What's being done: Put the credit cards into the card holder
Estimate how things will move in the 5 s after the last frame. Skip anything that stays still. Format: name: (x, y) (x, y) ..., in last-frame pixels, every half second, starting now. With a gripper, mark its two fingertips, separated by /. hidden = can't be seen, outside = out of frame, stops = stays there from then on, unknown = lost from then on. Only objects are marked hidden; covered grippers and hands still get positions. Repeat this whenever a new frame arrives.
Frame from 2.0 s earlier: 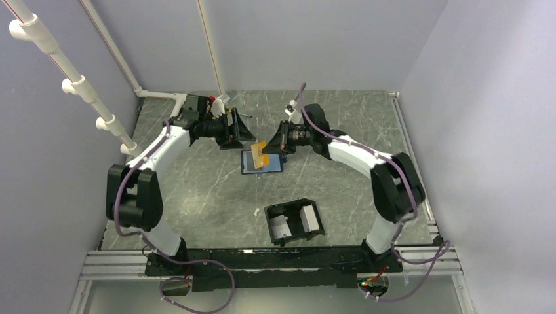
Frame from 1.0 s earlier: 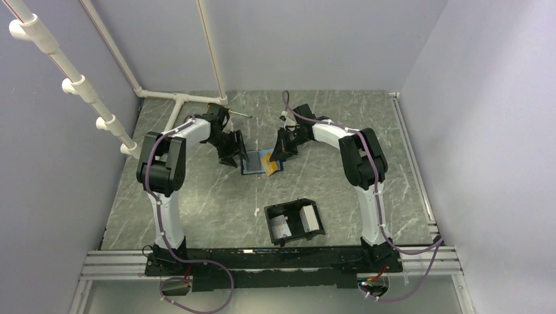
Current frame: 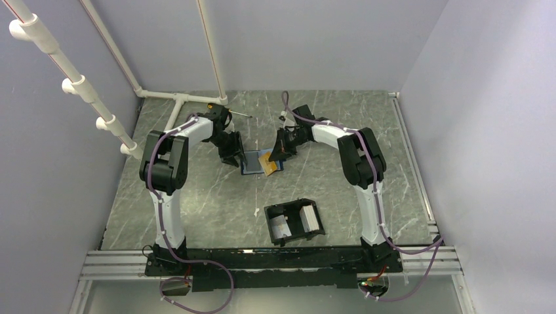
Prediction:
orange credit card: (268, 163) (265, 161) (264, 161) (263, 161) (263, 161) (261, 161) stops
robot's right gripper: (270, 160)/(270, 160) (267, 159)/(267, 159) (264, 155)/(264, 155) (262, 157)/(262, 157) (261, 157)/(267, 159) (255, 159)/(260, 160) (254, 160)/(262, 161) (252, 160)/(261, 162) (249, 162)/(262, 163) (250, 164)/(264, 164) (259, 161)/(277, 160)

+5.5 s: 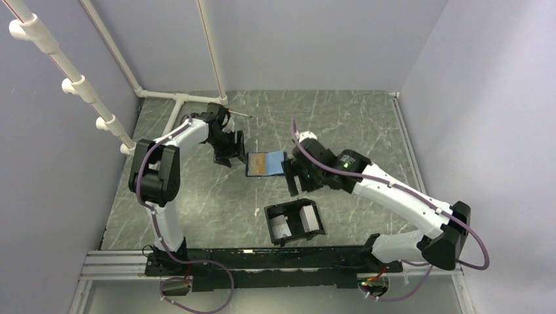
robot's right gripper: (291, 188)/(314, 180) (301, 214)/(322, 206) (304, 219)/(321, 212) (308, 215)/(318, 211) (311, 215)/(314, 213) (303, 216)/(313, 212) (306, 217)/(311, 213) (300, 218)/(312, 211) (298, 223)/(318, 211) (306, 217)/(314, 212) (307, 219)/(318, 212)

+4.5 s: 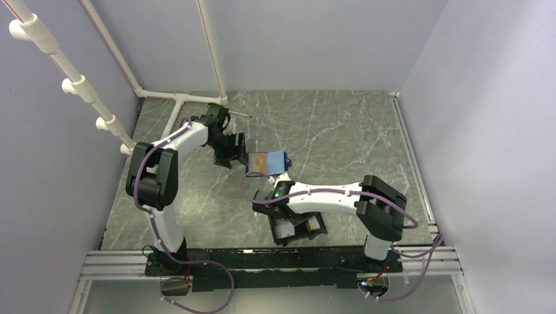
orange credit card: (308, 221) hidden (314, 220) (314, 219) (317, 217) (317, 216) (309, 218) (298, 204) (286, 176) (273, 148) (262, 143)
robot's left gripper: (232, 167)/(247, 165) (232, 167)/(248, 165) (232, 167)/(248, 165) (233, 167)/(248, 165) (233, 167)/(248, 165) (233, 167)/(248, 165) (234, 167)/(249, 165) (244, 157)/(257, 153) (260, 146)/(264, 140) (264, 137)/(265, 135) (255, 128)/(255, 128)
robot's right gripper: (307, 216)/(313, 212) (307, 219)/(318, 212) (311, 214)/(323, 207) (314, 213)/(321, 209) (316, 210)/(317, 210) (315, 210)/(316, 209) (318, 205)/(318, 205) (308, 189)/(308, 189) (282, 147)/(283, 147) (272, 135)/(273, 135) (271, 135)/(276, 137)

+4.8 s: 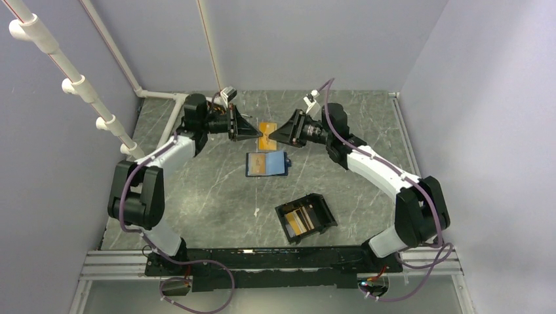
orange credit card: (268, 136) (256, 151) (258, 161) (260, 162) (262, 162) (266, 163) (270, 163) stops
robot's left gripper: (261, 134)/(261, 134) (252, 148)/(252, 148) (255, 157)/(255, 157) (258, 160)/(258, 160) (259, 159)/(259, 159) (265, 160)/(265, 160) (267, 160)/(267, 160) (270, 162)/(271, 161) (268, 164)/(273, 162) (262, 166)/(275, 162) (268, 160)/(269, 159)
robot's right gripper: (270, 135)/(274, 137) (274, 151)/(274, 151) (280, 159)/(280, 159) (281, 161)/(282, 161) (281, 161)/(281, 161) (281, 161)/(281, 161) (284, 163)/(286, 163) (284, 164)/(284, 164) (283, 163)/(284, 163) stops

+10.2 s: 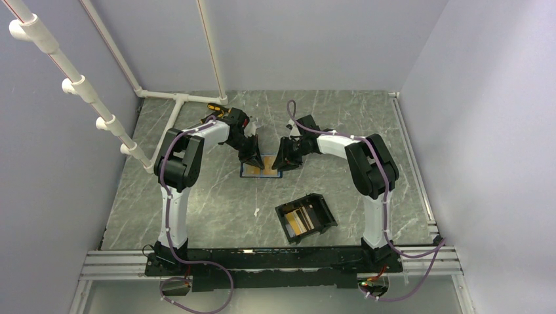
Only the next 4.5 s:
orange credit card: (270, 166) (268, 166) (256, 168) (256, 168) (257, 167) hidden hidden hidden hidden hidden
robot's left gripper: (264, 168)/(264, 168) (263, 167)/(263, 167) (266, 170)/(266, 170) (253, 166)/(257, 164) (241, 163)/(249, 159) (266, 179)/(275, 176) stops
robot's right gripper: (273, 168)/(278, 170) (269, 166)/(274, 169) (258, 161)/(262, 164) (258, 163)/(262, 165) (261, 167)/(269, 168) (305, 205)/(326, 198) (303, 212)/(320, 207) (303, 215)/(318, 212) (307, 213)/(311, 212) (310, 212)/(311, 211)

